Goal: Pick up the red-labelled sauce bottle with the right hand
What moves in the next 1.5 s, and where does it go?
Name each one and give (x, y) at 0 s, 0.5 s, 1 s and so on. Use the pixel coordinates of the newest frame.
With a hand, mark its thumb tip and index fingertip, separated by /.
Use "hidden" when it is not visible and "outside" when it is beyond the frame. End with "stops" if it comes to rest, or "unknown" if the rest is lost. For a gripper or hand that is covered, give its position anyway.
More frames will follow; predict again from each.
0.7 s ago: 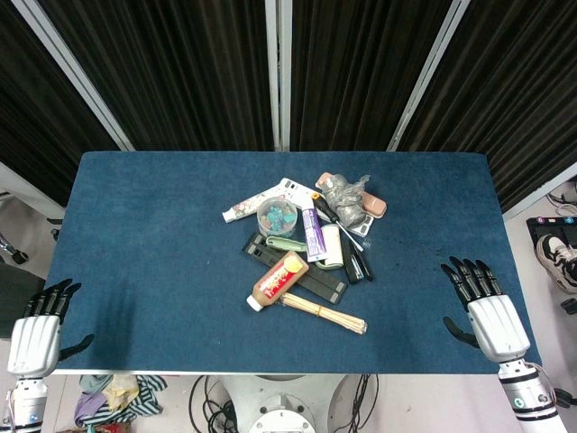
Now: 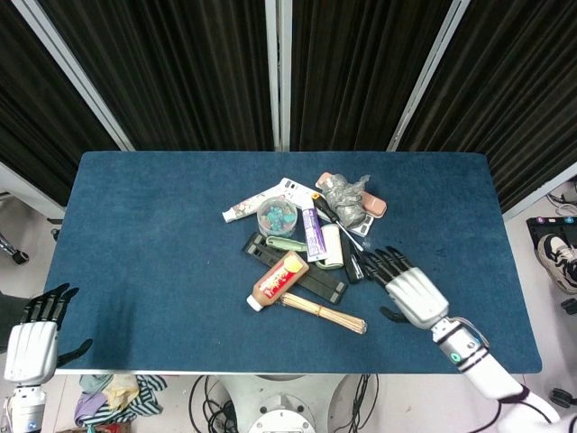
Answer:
red-labelled sauce bottle: (278, 281) (274, 280) (256, 275) (236, 267)
left robot hand: (91, 340)/(78, 290) (83, 347)/(68, 296) (81, 349)/(63, 298) (81, 349)/(64, 299)
right robot hand: (381, 309)/(361, 261) (292, 297)/(259, 268) (260, 286)/(234, 262) (243, 280)/(218, 253)

